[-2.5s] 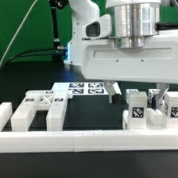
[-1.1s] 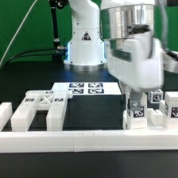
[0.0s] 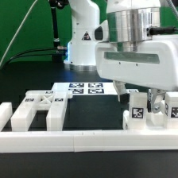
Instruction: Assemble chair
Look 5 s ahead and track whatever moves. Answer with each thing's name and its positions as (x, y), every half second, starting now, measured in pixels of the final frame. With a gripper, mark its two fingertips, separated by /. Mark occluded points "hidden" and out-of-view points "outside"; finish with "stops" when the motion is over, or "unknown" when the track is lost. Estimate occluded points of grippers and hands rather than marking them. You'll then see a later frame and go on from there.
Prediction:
white chair leg: (138, 111) (138, 111) (137, 111) (135, 110) (133, 110) (131, 110) stops
white chair seat: (153, 121) (153, 121) (153, 121) (152, 121) (150, 121) (149, 120) stops
gripper: (126, 104)/(152, 110) (124, 107)/(157, 109) (133, 107)/(146, 109) (138, 104)/(141, 108) (135, 104)/(133, 109) (135, 101)/(131, 112) (143, 85)/(144, 93) (144, 82)/(148, 91) (136, 80)/(156, 86) (127, 83)/(157, 85) (112, 89)/(145, 89)

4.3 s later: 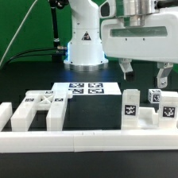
white chair leg: (130, 110) (130, 110) (130, 110) (130, 110) (130, 110) (132, 110) (133, 110) (128, 105) (109, 84) (108, 81) (99, 79)
white chair seat: (149, 120) (149, 120) (149, 120) (149, 120) (149, 120) (150, 120) (150, 120) (146, 116) (126, 99) (125, 91) (117, 83)
gripper: (133, 81)/(158, 86) (114, 88)/(148, 88) (108, 93)/(141, 94) (110, 115)/(142, 118) (115, 119)/(141, 121) (122, 120)/(127, 121) (124, 120)/(125, 120) (123, 120)/(125, 120) (99, 96)/(101, 97) (101, 91)/(102, 91) (86, 78)/(88, 78)

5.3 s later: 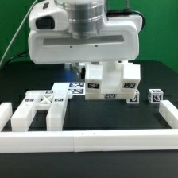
white chair leg: (94, 78) (88, 90) (84, 102) (82, 112) (82, 118) (82, 119) stops
white chair seat: (112, 79) (107, 85) (103, 93) (101, 100) (100, 103) (101, 103) stops
gripper: (85, 78)/(87, 78) (78, 86)/(80, 86) (77, 88)/(79, 88) (77, 103)/(78, 103) (78, 104)/(79, 104) (70, 104)/(86, 104) (62, 103)/(92, 105) (61, 103)/(92, 105) (41, 88)/(74, 88) (24, 57)/(58, 56) (21, 53)/(53, 52)

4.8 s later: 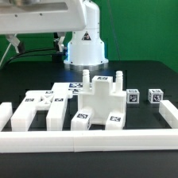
white chair backrest: (42, 108) (42, 108) (42, 108) (42, 108) (42, 108) (42, 108) (42, 108) (42, 108) (44, 108) (43, 104) (42, 85)
gripper: (24, 53)/(55, 52) (22, 60)/(54, 60) (30, 77)/(58, 77) (36, 84)/(64, 82) (39, 91)/(68, 89) (44, 98)/(73, 97) (43, 104)/(71, 103) (46, 108)/(74, 107) (53, 107)/(66, 107) (53, 107)/(66, 107) (48, 82)/(60, 81)

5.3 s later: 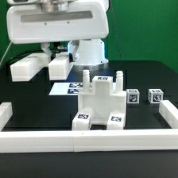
white chair leg: (83, 121) (83, 121) (84, 121) (85, 121) (85, 121) (83, 120) (80, 121) (74, 121) stops
white chair seat: (102, 102) (102, 102) (103, 103) (104, 103) (104, 102) (103, 102) (99, 102) (93, 102) stops
white chair backrest: (43, 65) (53, 64) (78, 62) (100, 62) (105, 67) (103, 75) (99, 79) (93, 82) (93, 84) stops
gripper: (57, 62)/(70, 61) (69, 59)/(82, 59) (99, 51)/(112, 51) (112, 60)/(126, 61) (118, 64)/(132, 65) (114, 75)/(127, 76) (112, 77)/(126, 78) (104, 77)/(135, 78) (104, 77)/(135, 78) (103, 77)/(135, 78) (102, 69)/(134, 69)

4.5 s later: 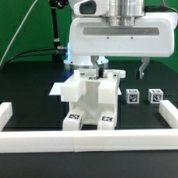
gripper: (103, 77)/(135, 78) (102, 69)/(134, 69) (104, 52)/(137, 51) (104, 52)/(137, 52) (119, 47)/(151, 46) (130, 47)/(161, 47) (150, 54)/outside (147, 60)/(176, 59) (152, 79)/outside (152, 82)/outside (155, 82)/outside

